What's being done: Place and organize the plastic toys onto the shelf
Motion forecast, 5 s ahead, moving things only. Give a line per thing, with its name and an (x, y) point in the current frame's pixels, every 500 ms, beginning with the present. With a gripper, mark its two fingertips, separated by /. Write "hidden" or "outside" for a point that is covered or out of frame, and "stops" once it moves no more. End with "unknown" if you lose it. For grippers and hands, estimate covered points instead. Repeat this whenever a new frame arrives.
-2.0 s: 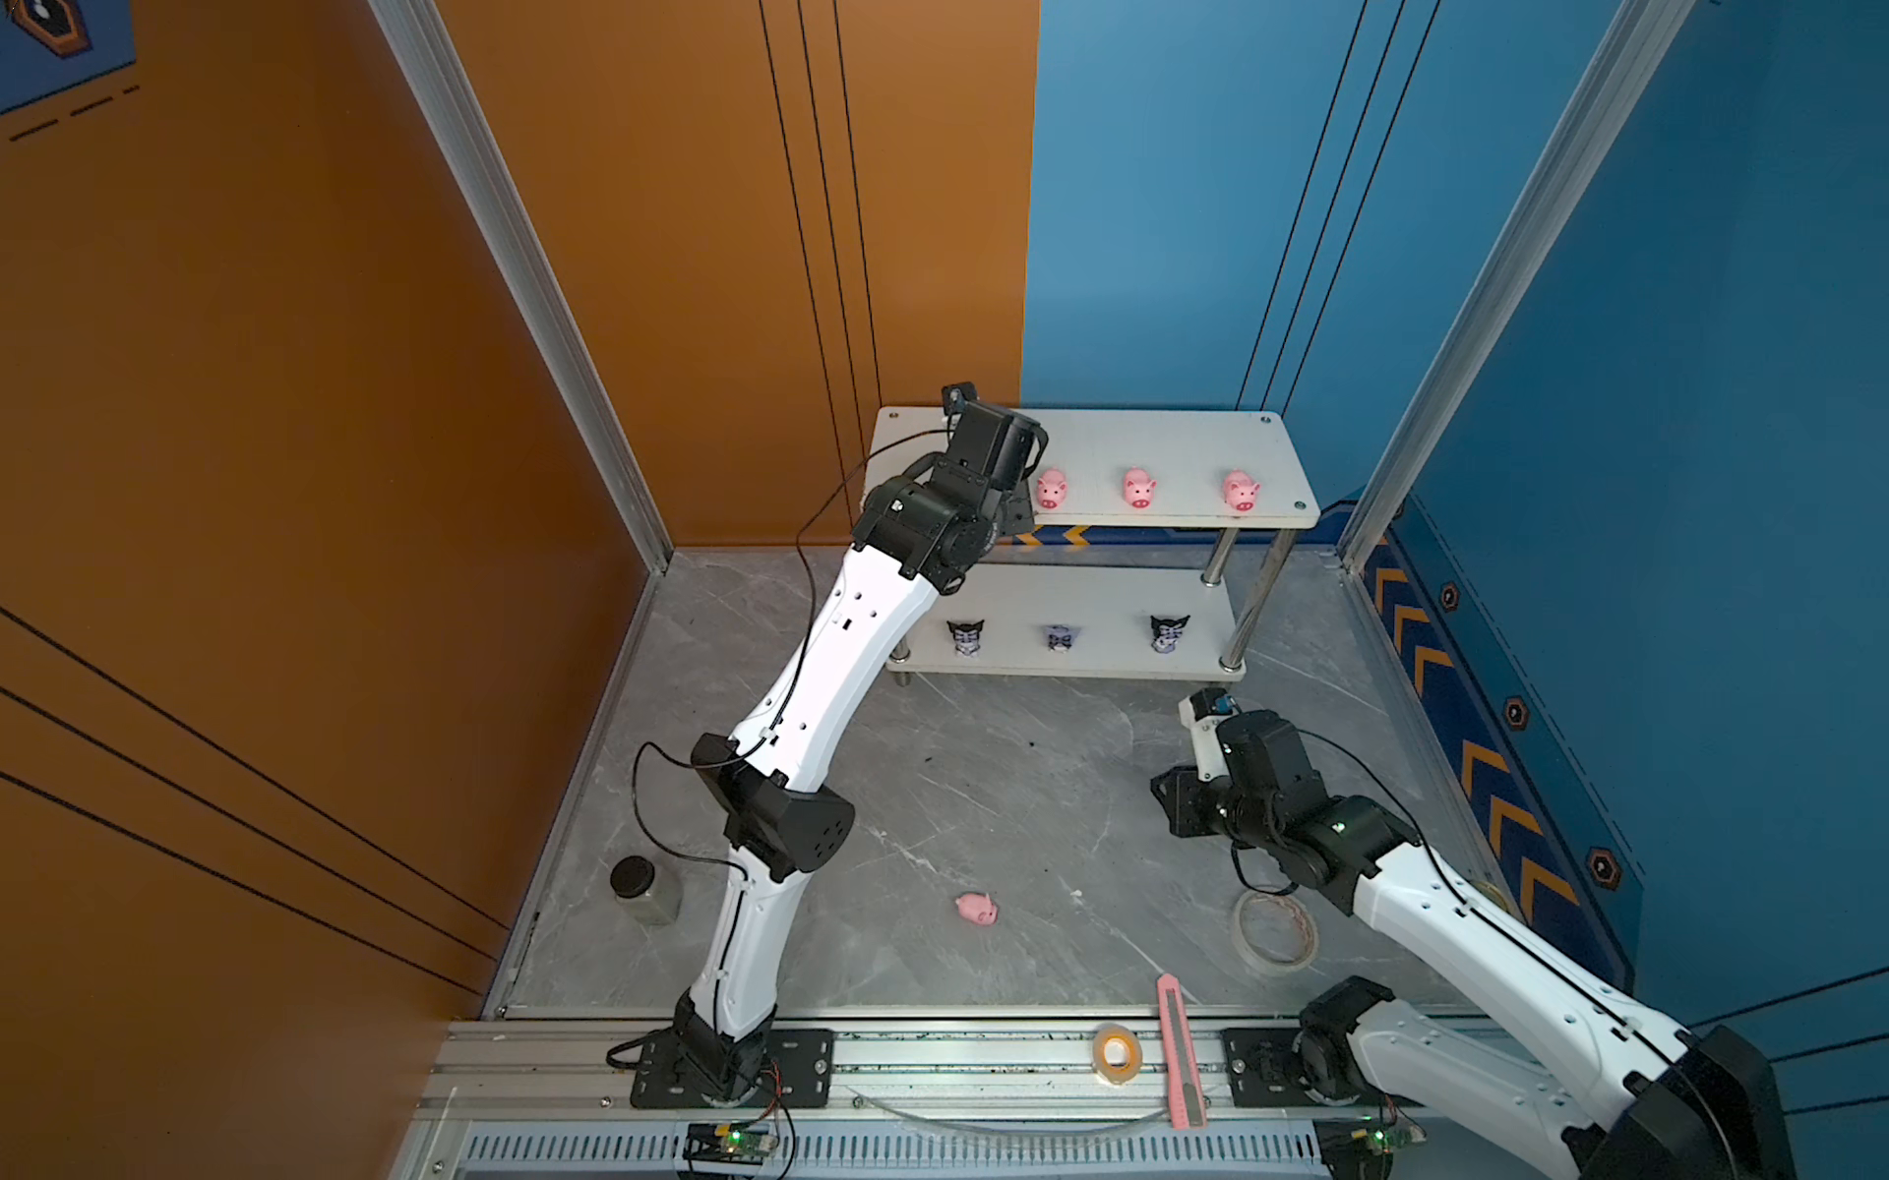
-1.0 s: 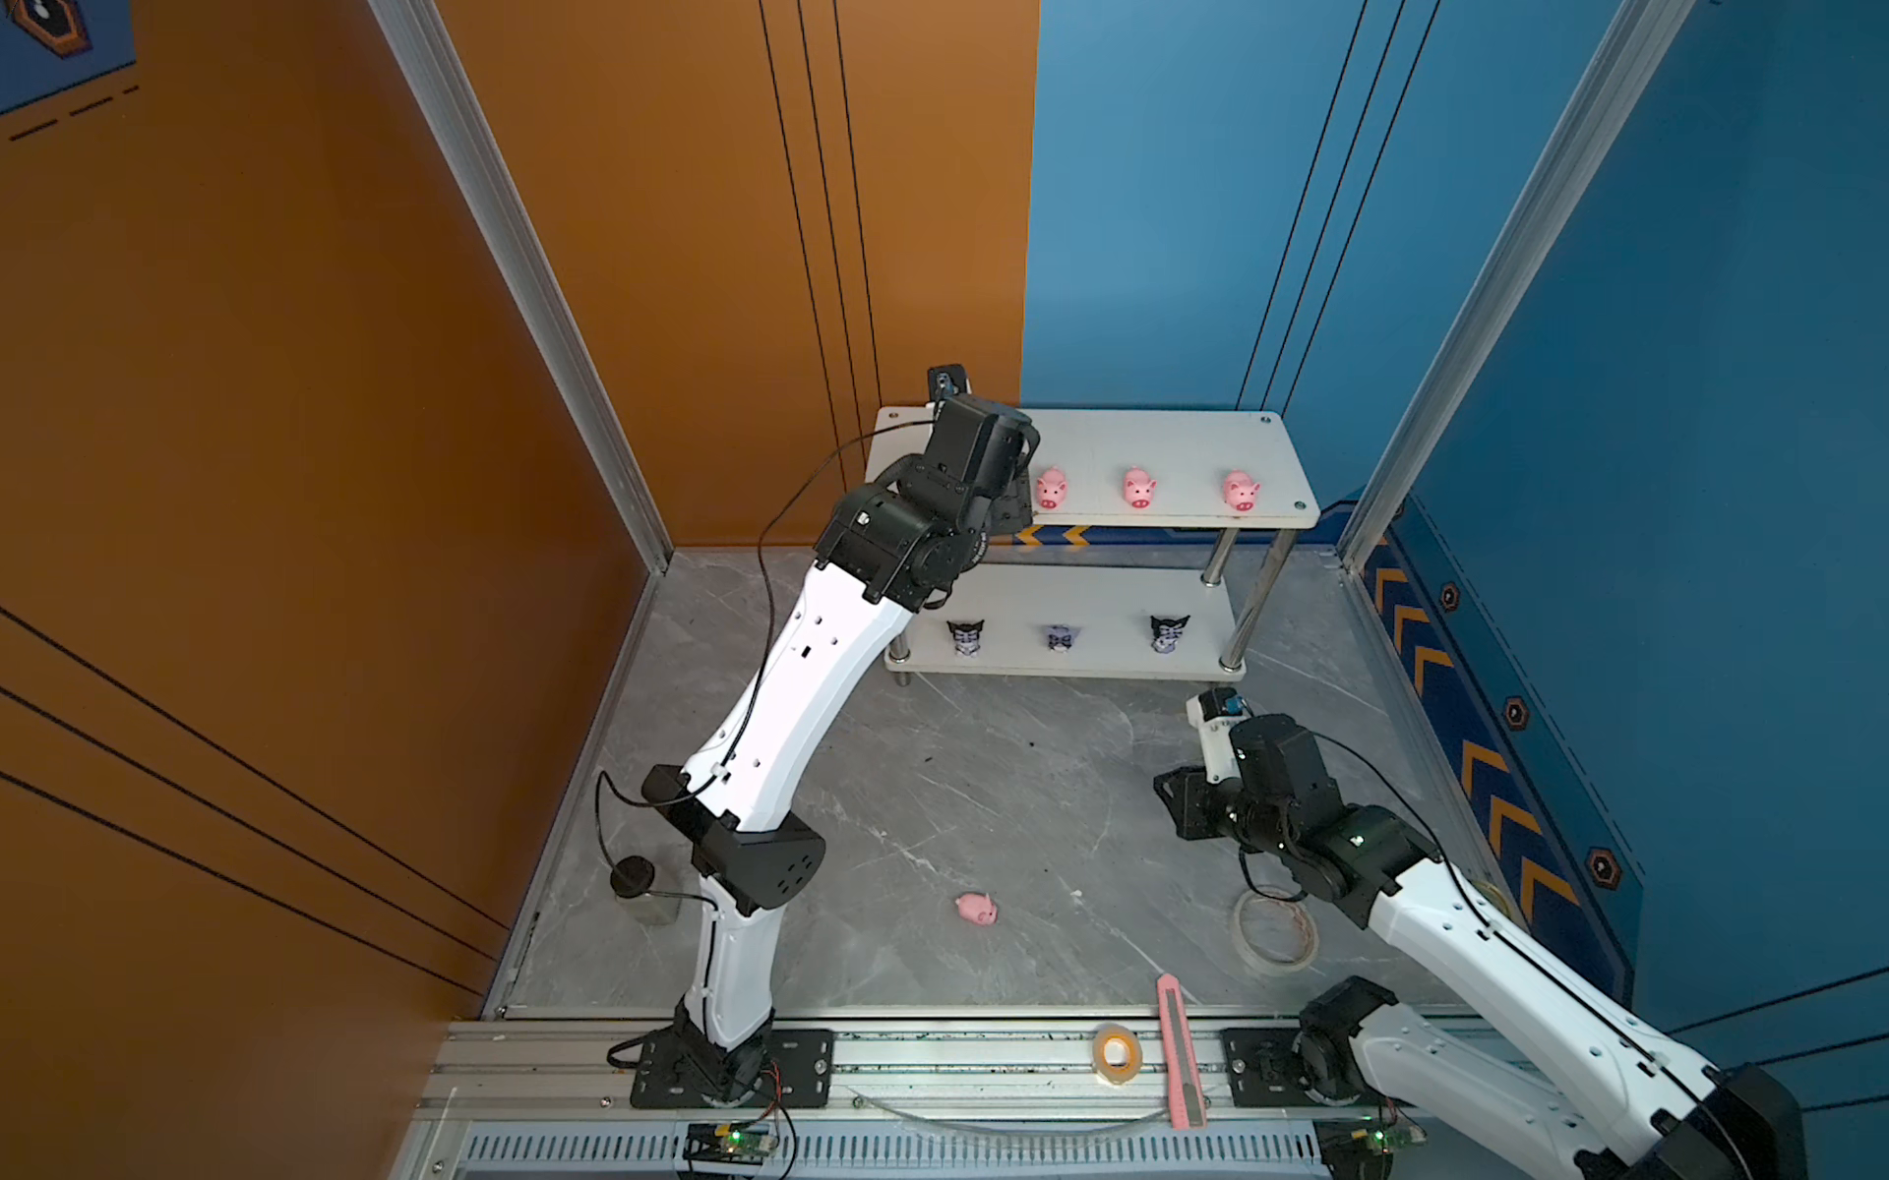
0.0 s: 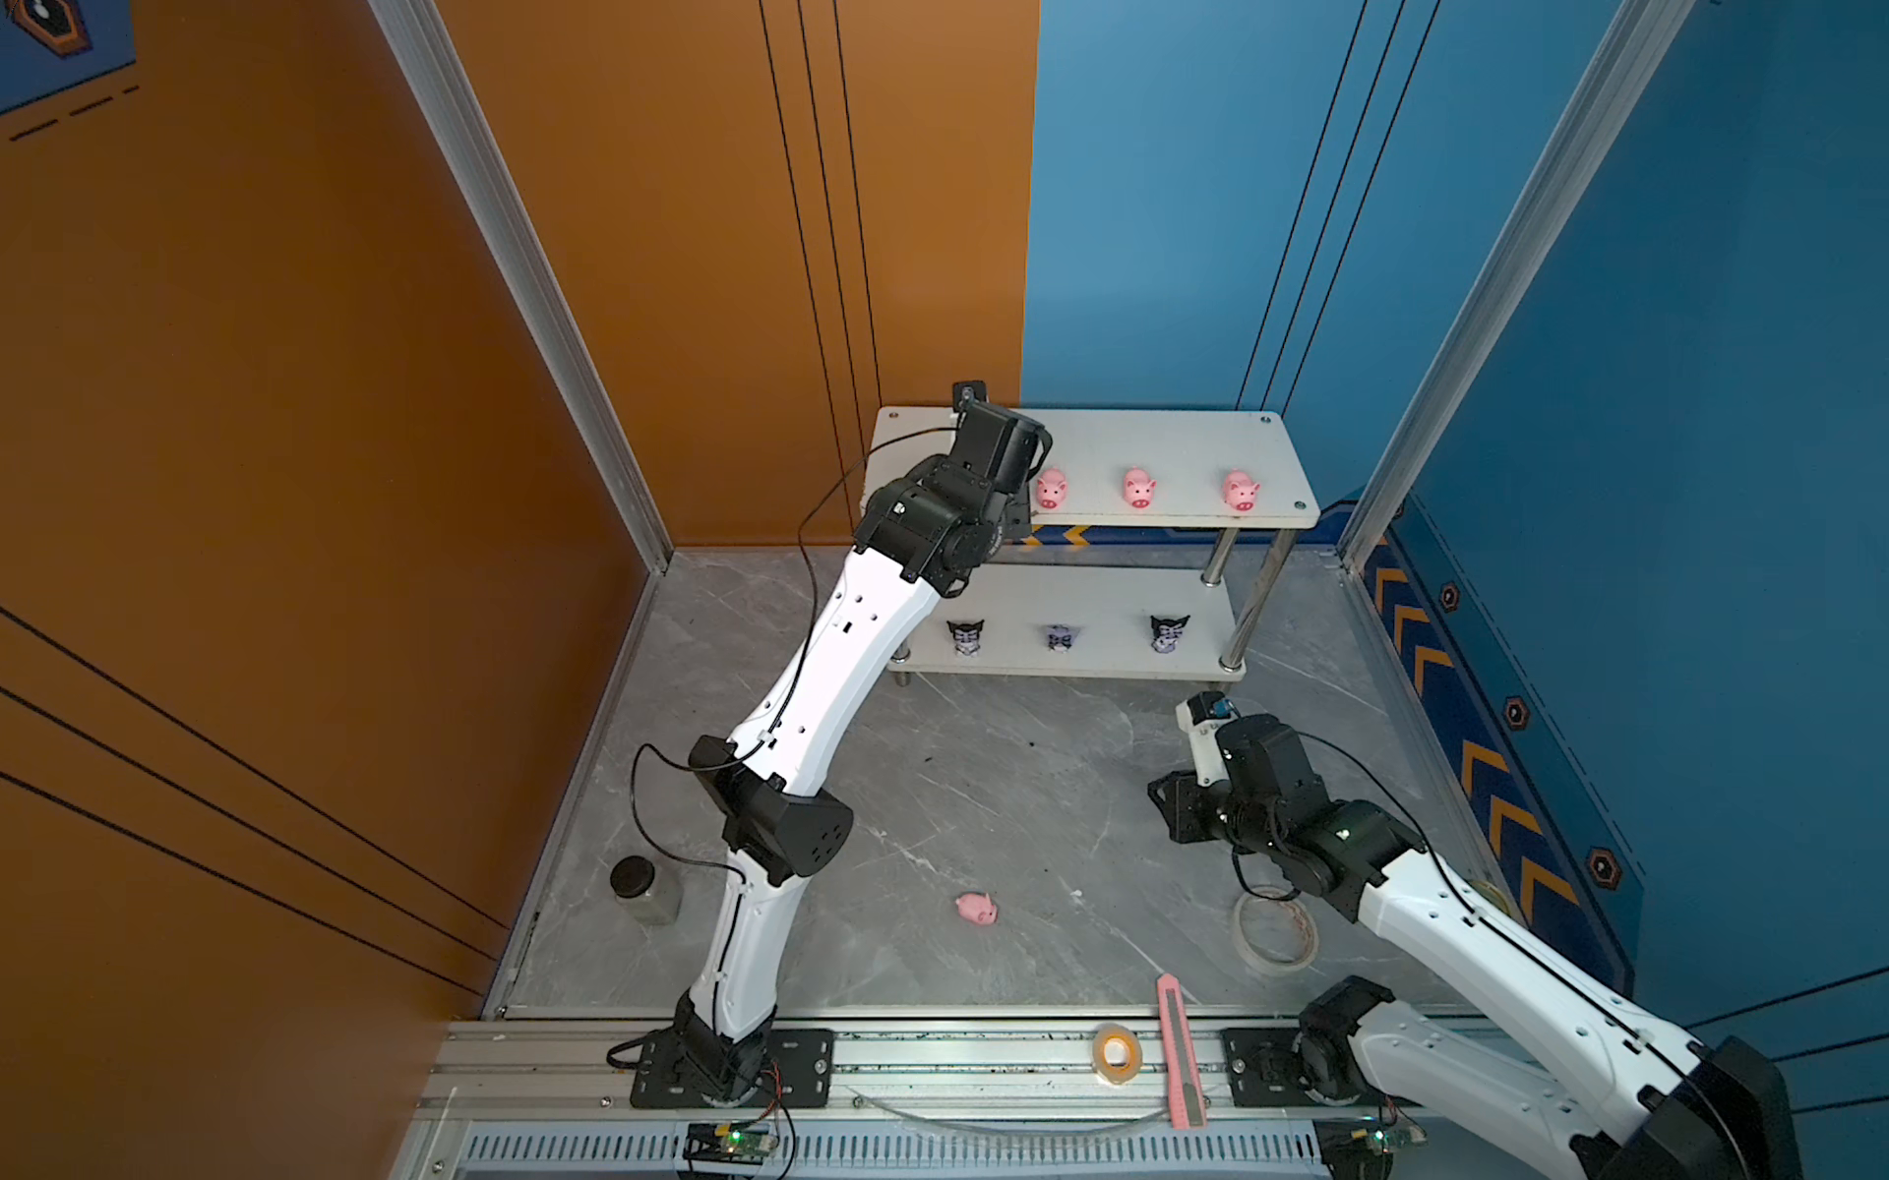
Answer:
robot's left gripper: (961, 490)/(1003, 487) (971, 490)/(1004, 488) (970, 489)/(998, 487) (953, 490)/(981, 488) (941, 491)/(991, 486) (909, 490)/(975, 487) (831, 710)/(871, 708) (839, 816)/(884, 812) (813, 835)/(858, 824) (819, 840)/(864, 827) (823, 846)/(871, 832)
robot's right gripper: (1149, 791)/(1163, 790) (1148, 792)/(1162, 791) (1147, 793)/(1161, 792) (1147, 793)/(1161, 792) (1147, 793)/(1161, 792) (1134, 801)/(1148, 799) (1054, 919)/(1060, 912) (995, 968)/(1026, 928) (969, 916)/(995, 886) (942, 876)/(951, 869) (932, 808)/(953, 803)

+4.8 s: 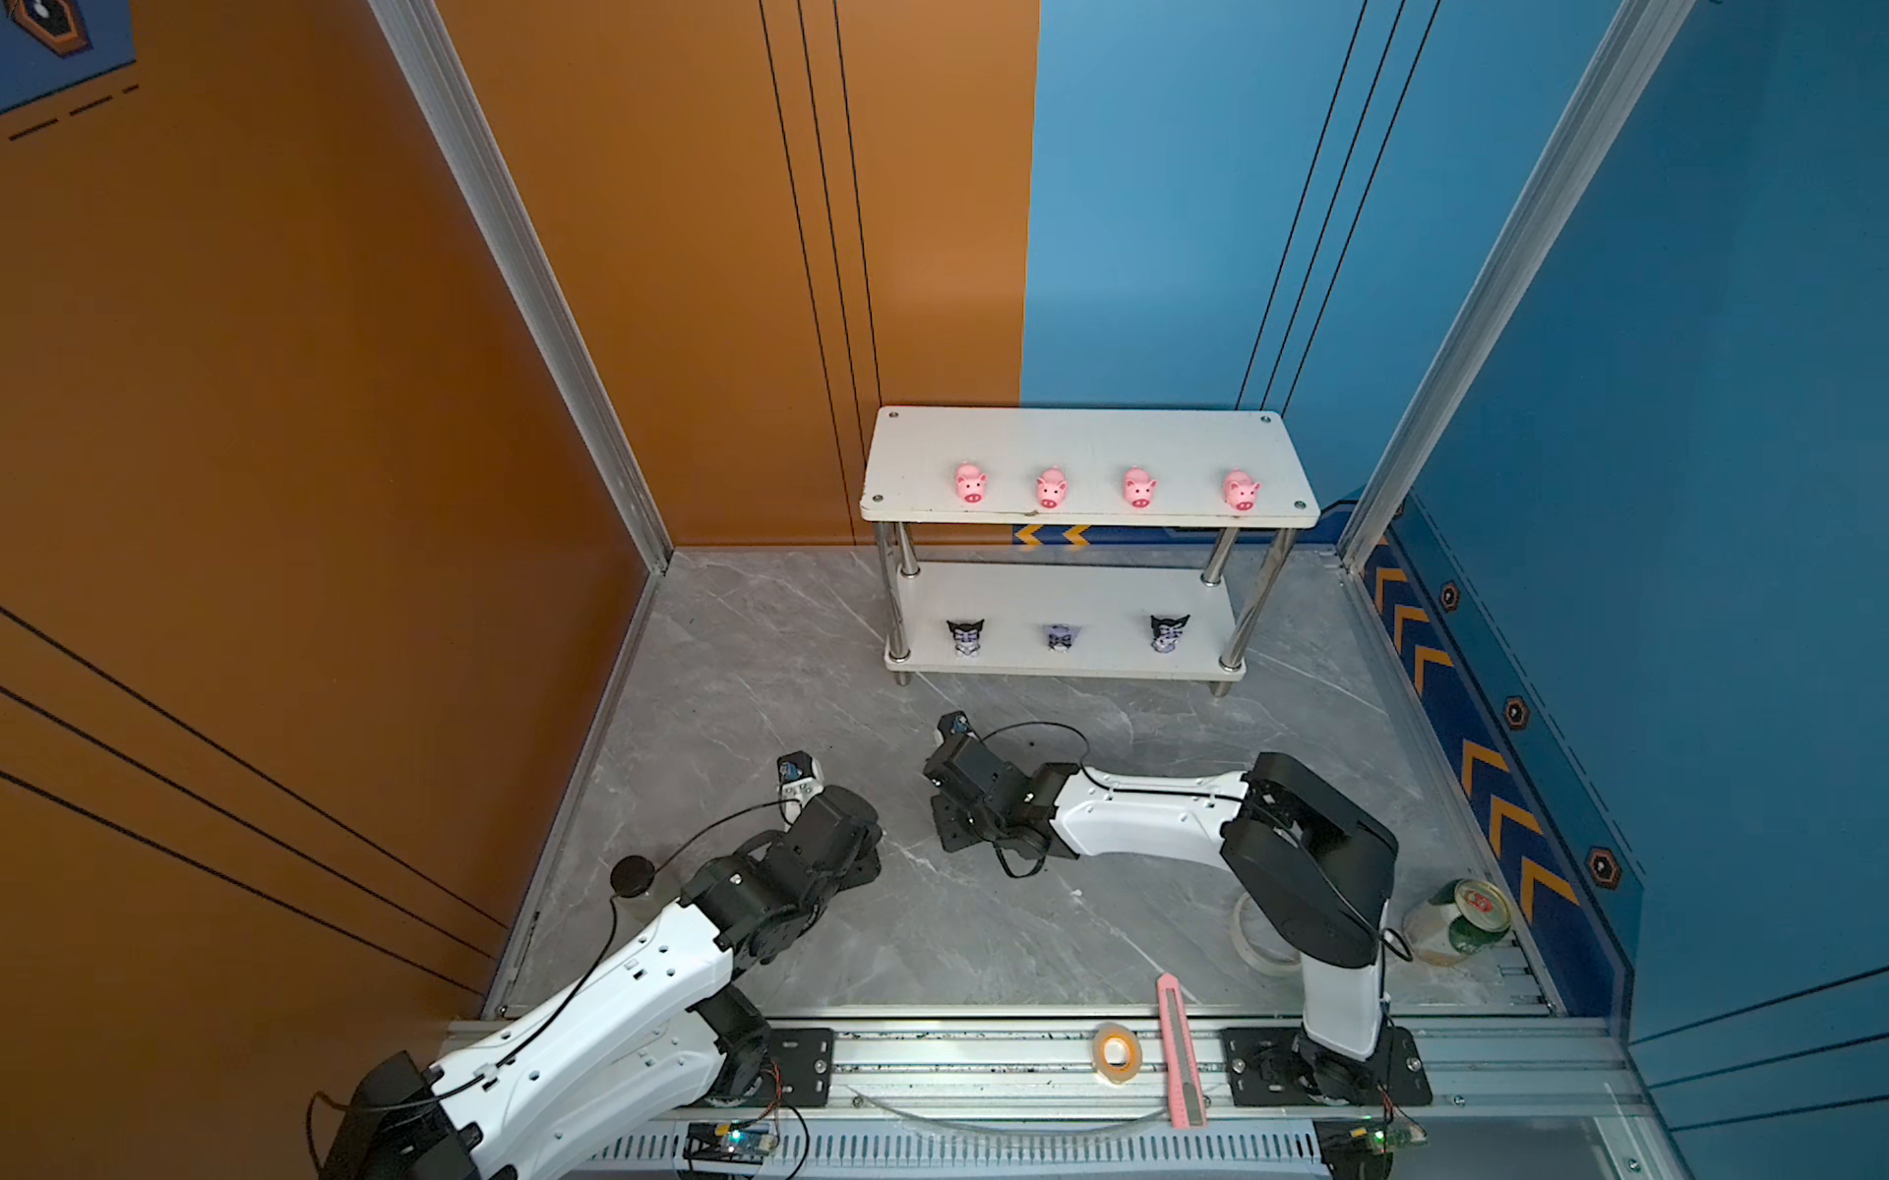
robot's left gripper: (821, 843)/(867, 830) (830, 847)/(882, 832) (902, 818)/(948, 811) (934, 815)/(952, 813) (923, 832)/(934, 830) (909, 803)/(920, 800) (912, 801)/(924, 799) (920, 826)/(932, 825) (917, 796)/(935, 794) (915, 804)/(965, 799) (945, 794)/(990, 790)
robot's right gripper: (944, 811)/(957, 807) (937, 810)/(975, 803) (1046, 781)/(1080, 779) (1080, 795)/(1107, 795) (1080, 799)/(1106, 798) (1082, 803)/(1108, 802) (1080, 808)/(1106, 807) (1081, 803)/(1107, 802) (1089, 801)/(1115, 800) (1099, 791)/(1127, 791) (1110, 778)/(1140, 780)

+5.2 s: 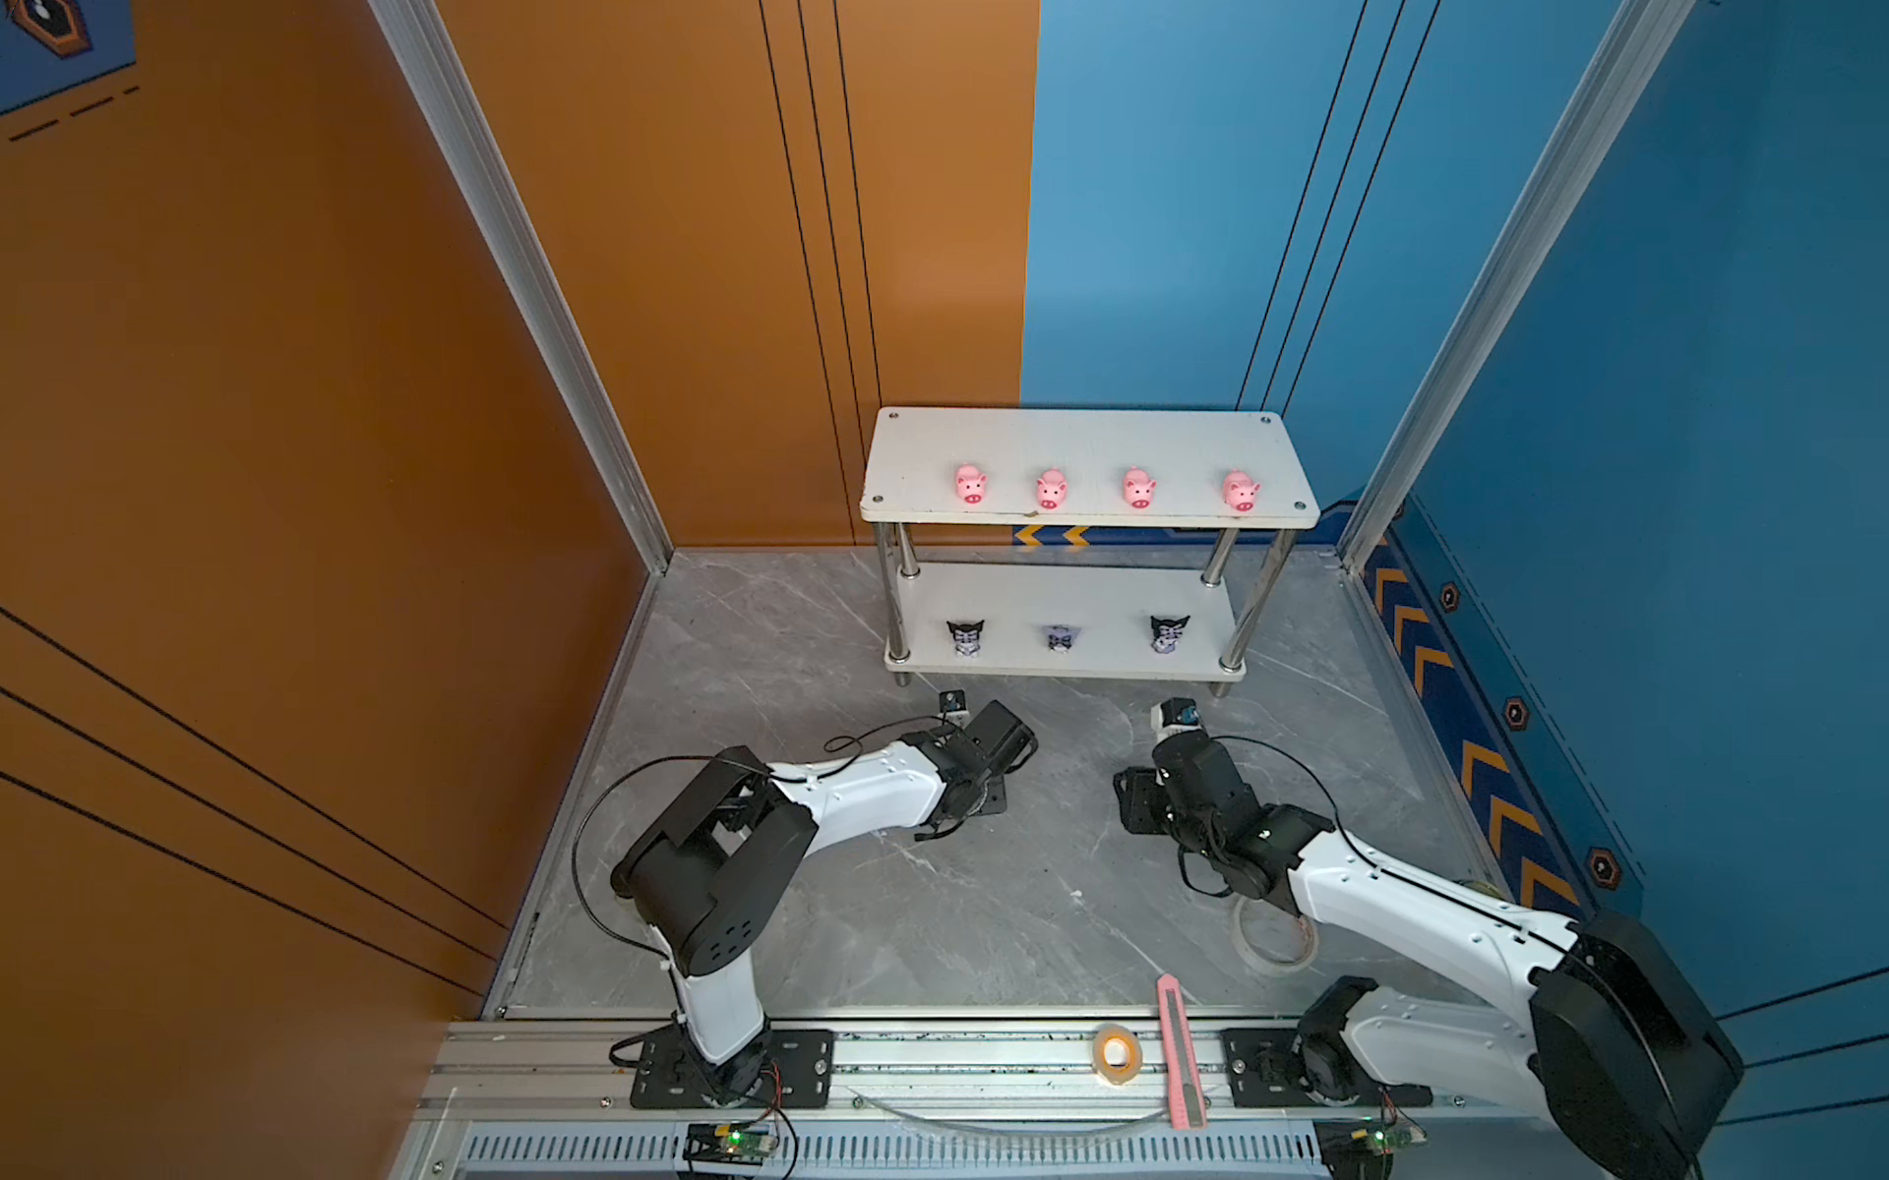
robot's left gripper: (948, 789)/(985, 786) (958, 782)/(970, 781) (916, 646)/(933, 647) (879, 522)/(898, 524) (882, 493)/(901, 493) (885, 489)/(906, 489) (887, 484)/(909, 484) (891, 478)/(913, 478) (881, 479)/(927, 478) (873, 462)/(938, 462) (889, 524)/(955, 534)
robot's right gripper: (1116, 780)/(1146, 782) (1118, 782)/(1148, 784) (1112, 795)/(1139, 797) (1109, 799)/(1136, 800) (1108, 802)/(1135, 804) (1106, 806)/(1132, 807) (1106, 806)/(1132, 807) (1105, 805)/(1131, 807) (1105, 806)/(1131, 808) (1109, 771)/(1140, 771) (1162, 579)/(1207, 576)

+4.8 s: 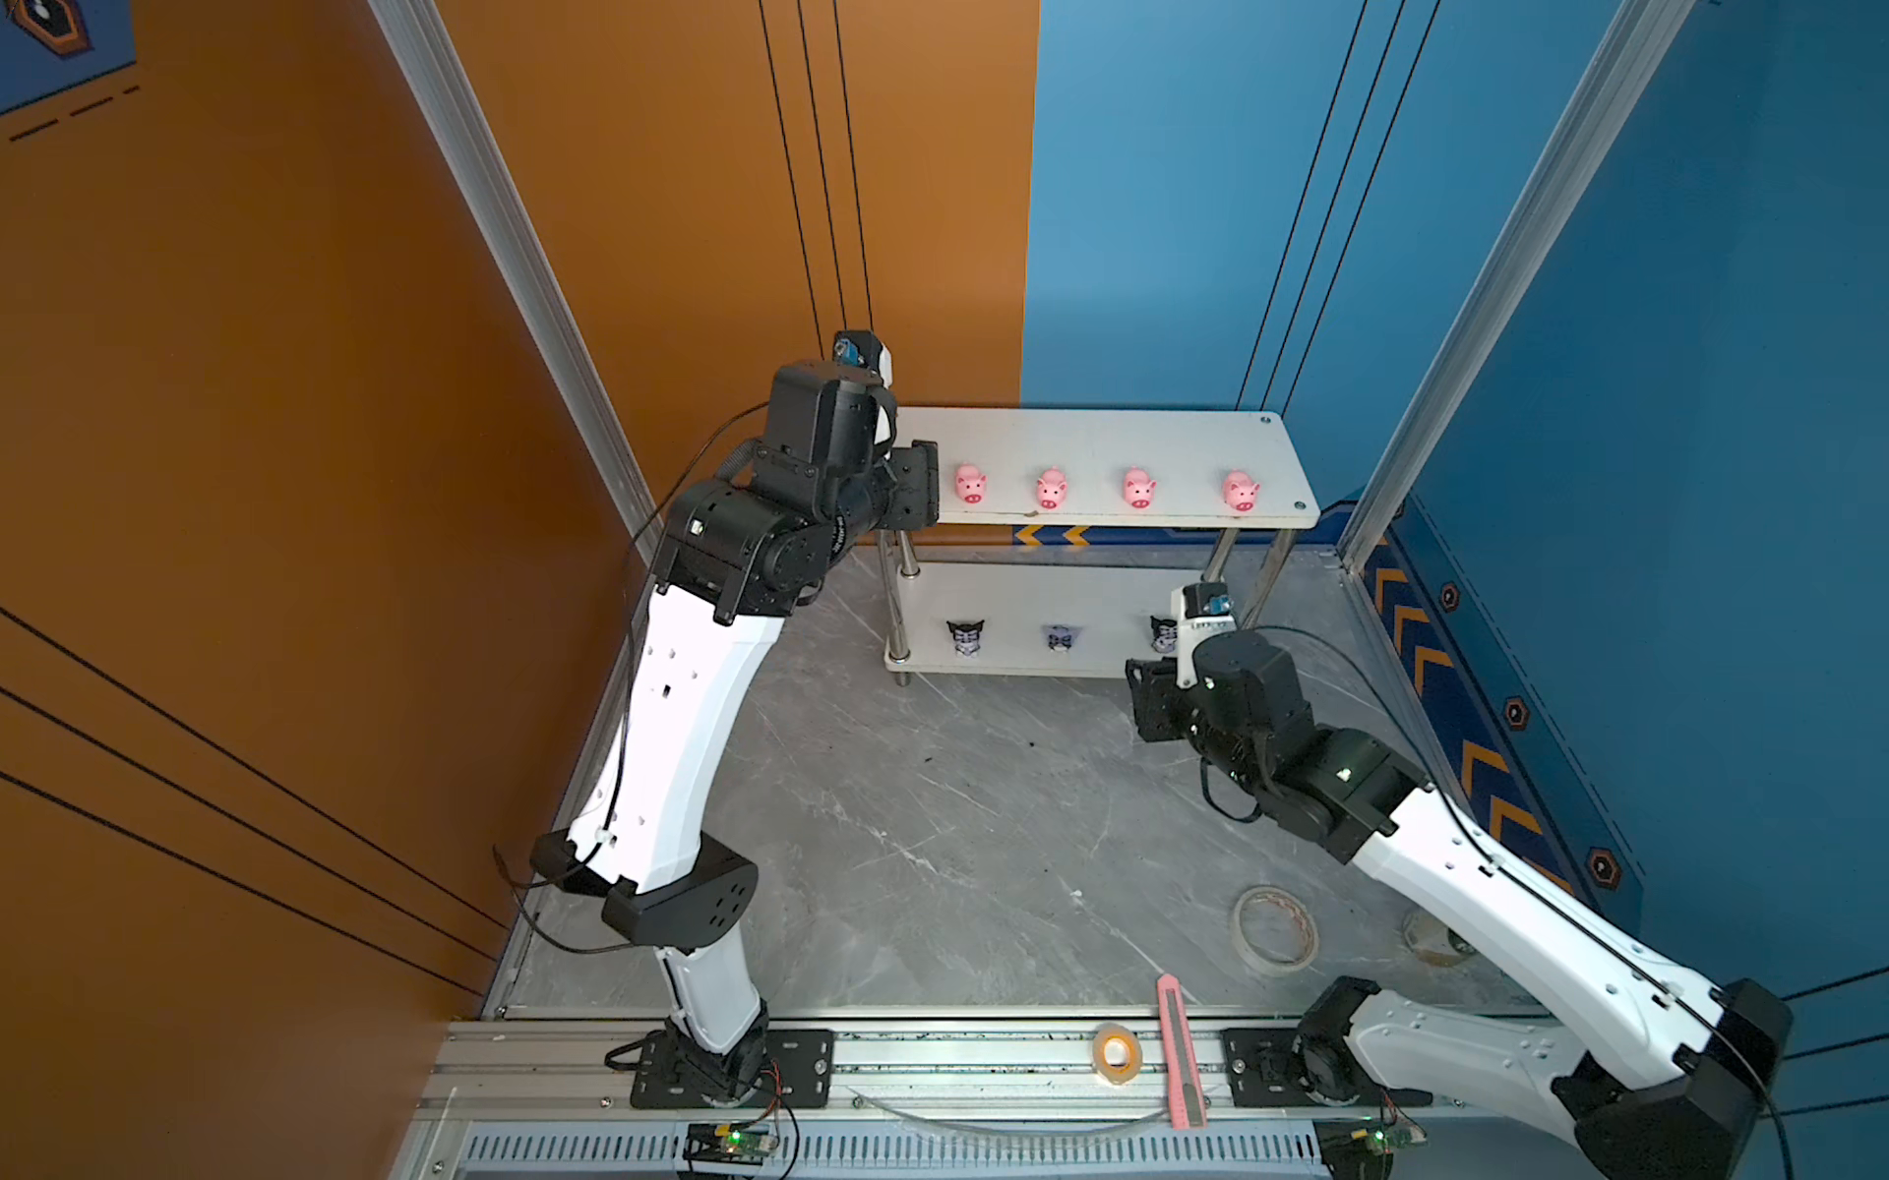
robot's left gripper: (869, 462)/(936, 465) (871, 608)/(936, 622) (820, 687)/(884, 695) (774, 715)/(842, 715) (770, 719)/(838, 718) (765, 725)/(833, 722) (765, 726)/(833, 723) (763, 727)/(831, 723) (751, 732)/(821, 727) stops
robot's right gripper: (1128, 667)/(1162, 665) (1148, 522)/(1207, 514) (1111, 490)/(1166, 480) (1123, 494)/(1169, 486) (1129, 493)/(1160, 488) (1141, 492)/(1171, 488) (1146, 495)/(1187, 490) (1139, 488)/(1191, 482) (1077, 484)/(1133, 471) (1037, 498)/(1091, 484) (1038, 491)/(1088, 481)

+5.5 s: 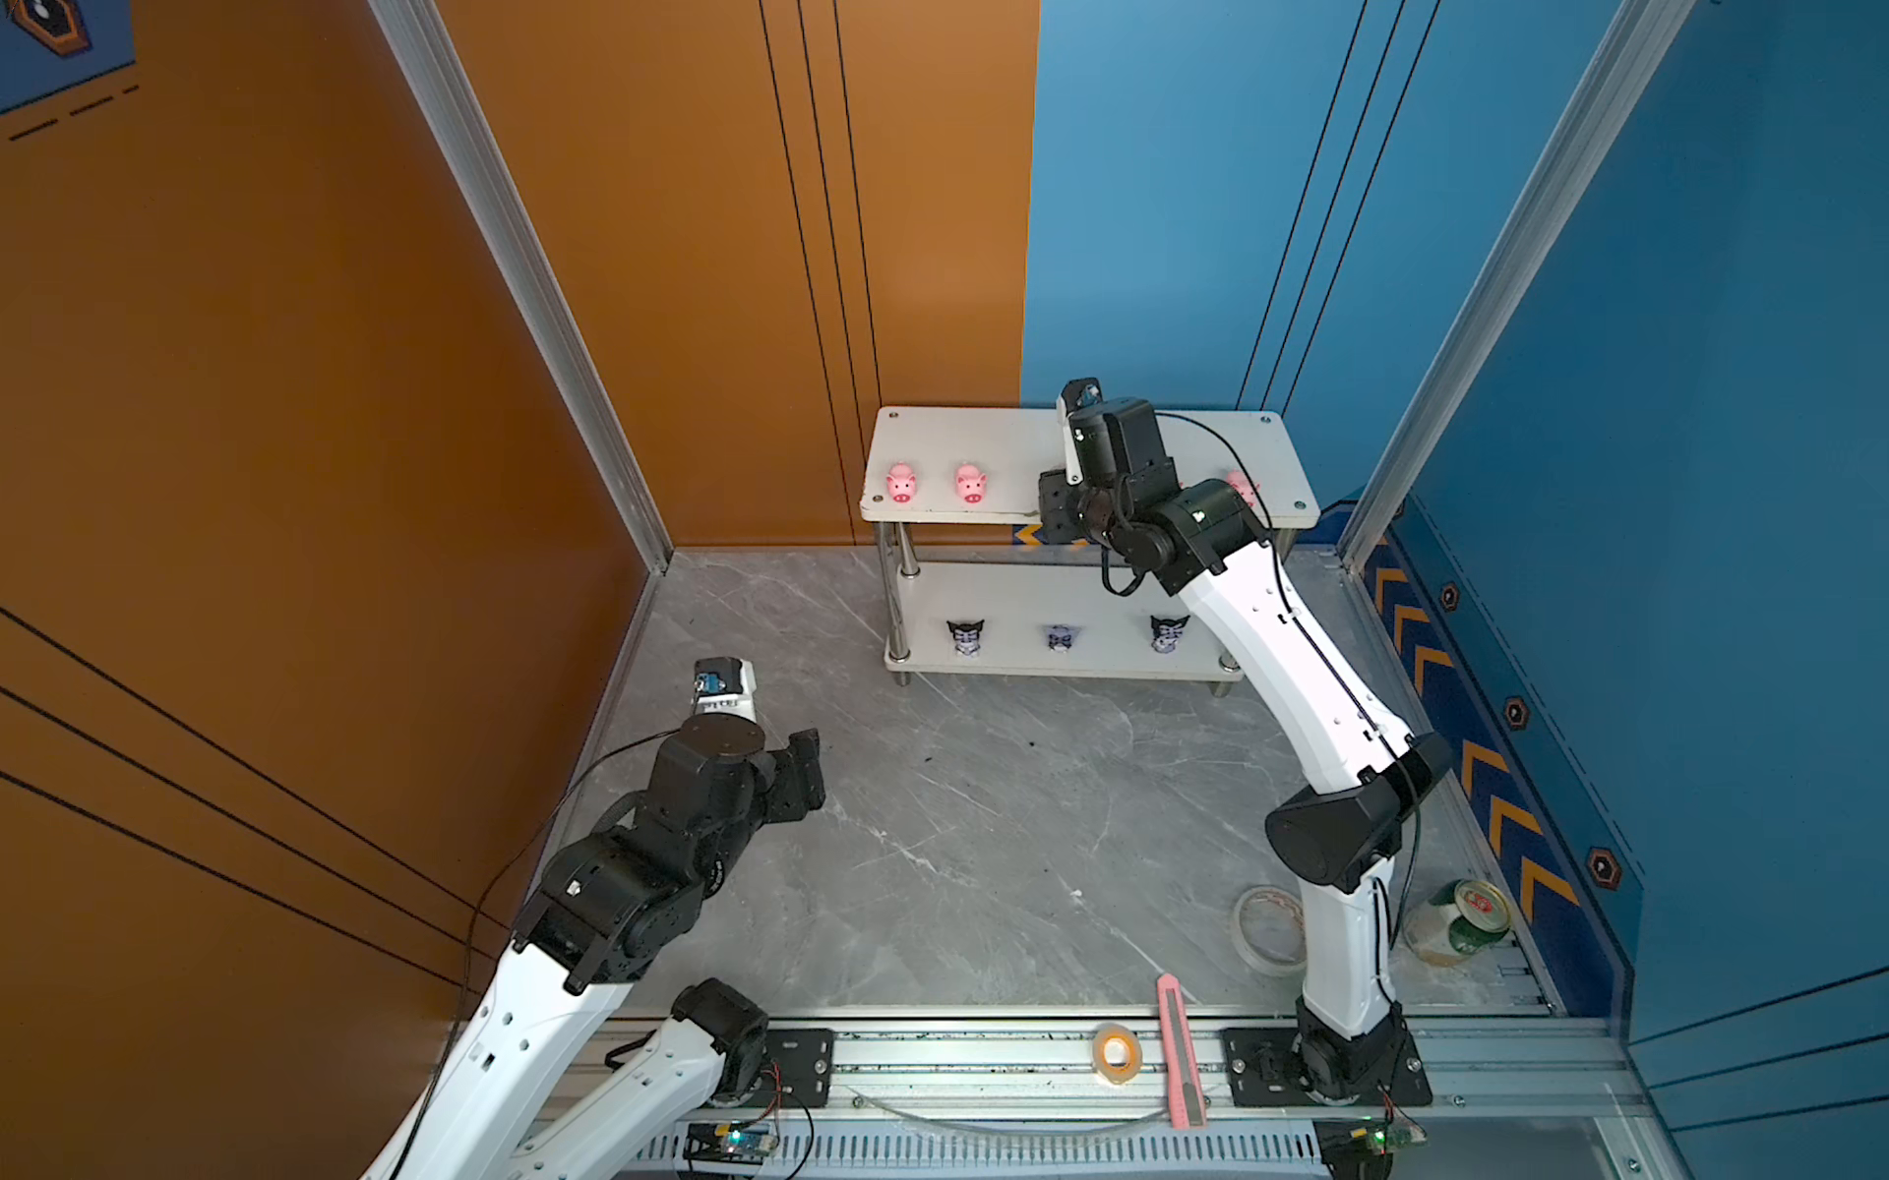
robot's right gripper: (1046, 490)/(1081, 484) (1055, 487)/(1081, 483) (1062, 486)/(1085, 482) (1095, 479)/(1118, 477) (1086, 493)/(1108, 491) (1082, 494)/(1106, 492) (1078, 497)/(1106, 496) (1069, 500)/(1108, 498) (1072, 509)/(1118, 506) (1096, 512)/(1106, 512) (1099, 511)/(1101, 511)

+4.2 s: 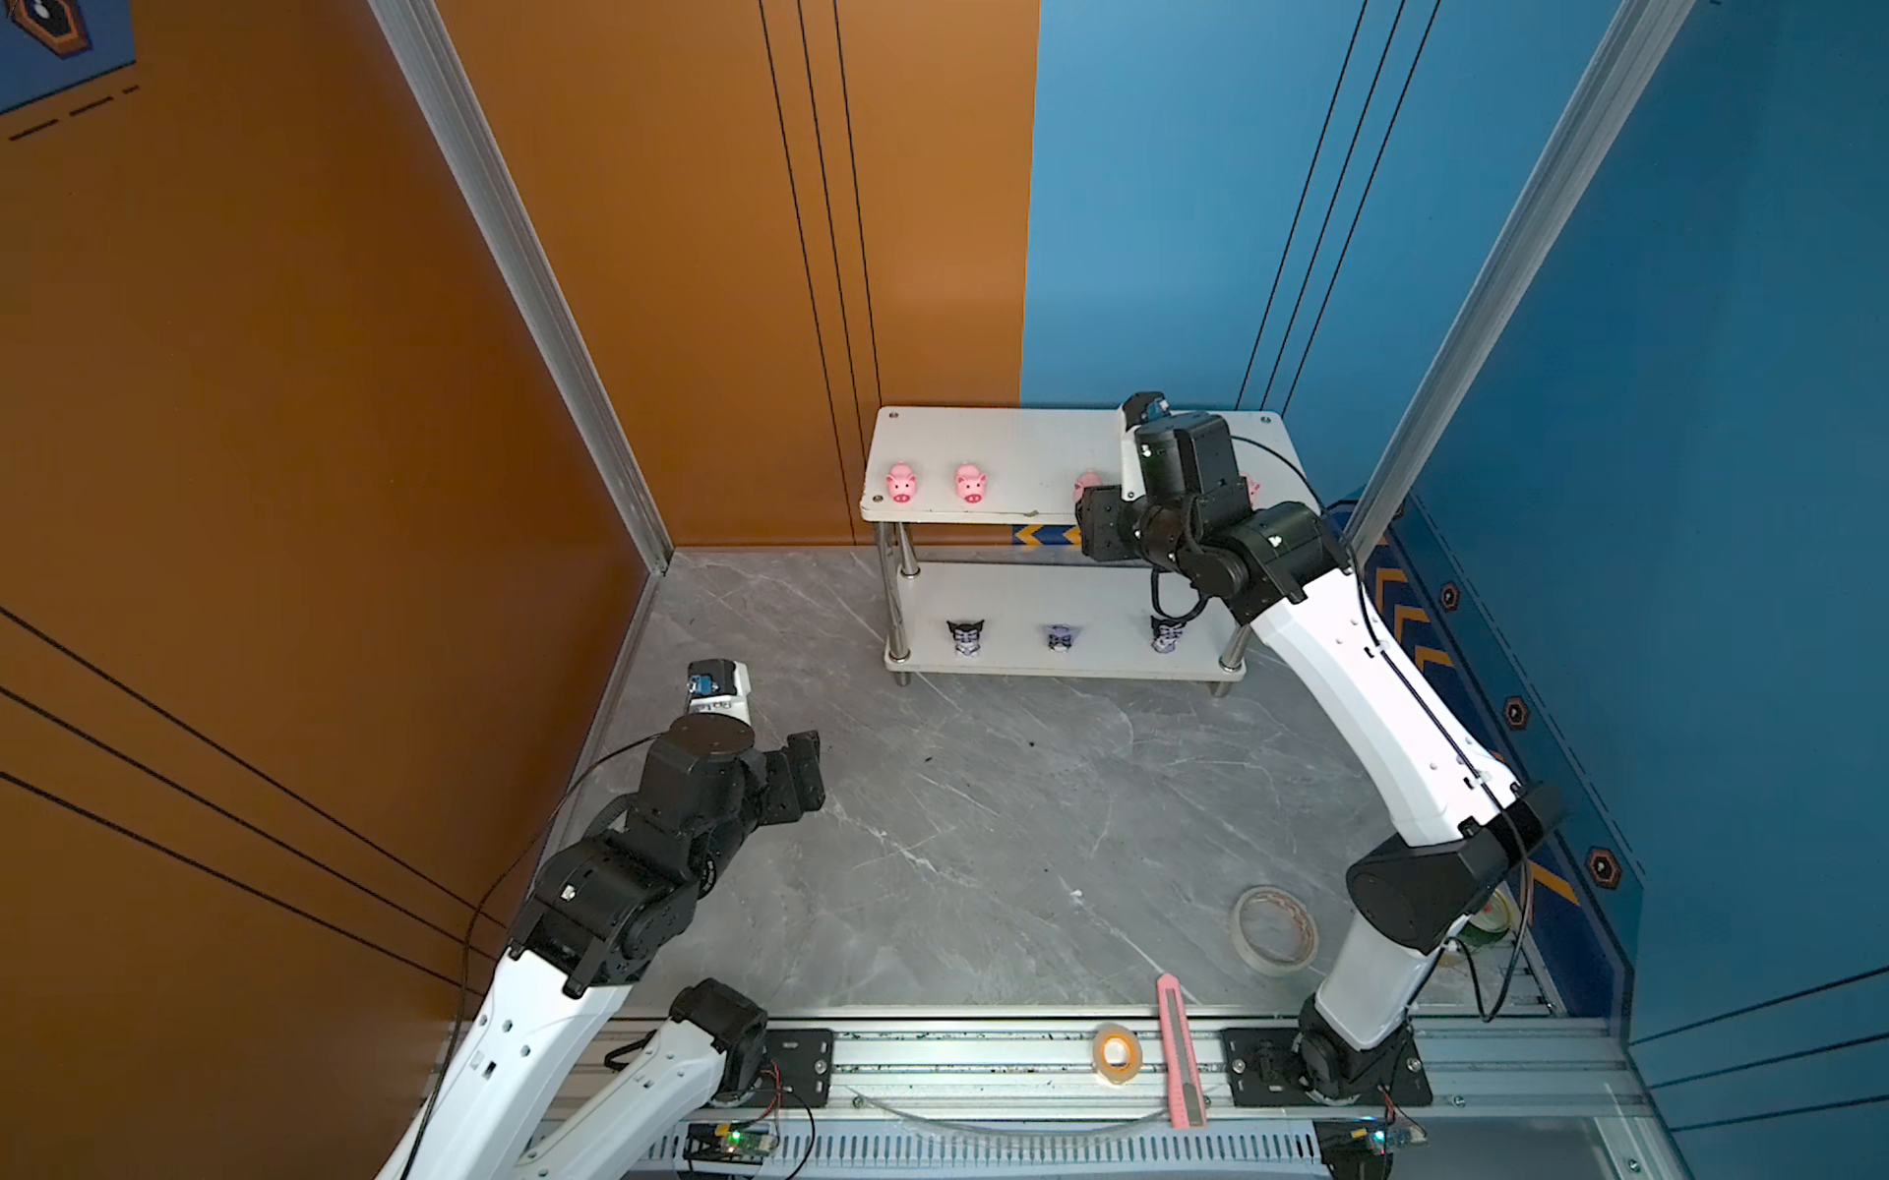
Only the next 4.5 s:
robot's left gripper: (740, 747)/(817, 738) (741, 747)/(818, 738) (740, 747)/(817, 738) (740, 747)/(817, 737) (755, 723)/(827, 715) (933, 610)/(990, 621) (989, 496)/(1046, 504) (943, 482)/(995, 480) stops
robot's right gripper: (1079, 509)/(1125, 506) (1098, 513)/(1100, 512) (1092, 518)/(1093, 518) (1095, 512)/(1097, 512) (1117, 533)/(1118, 533) (1181, 613)/(1183, 613) (1204, 645)/(1211, 645) stops

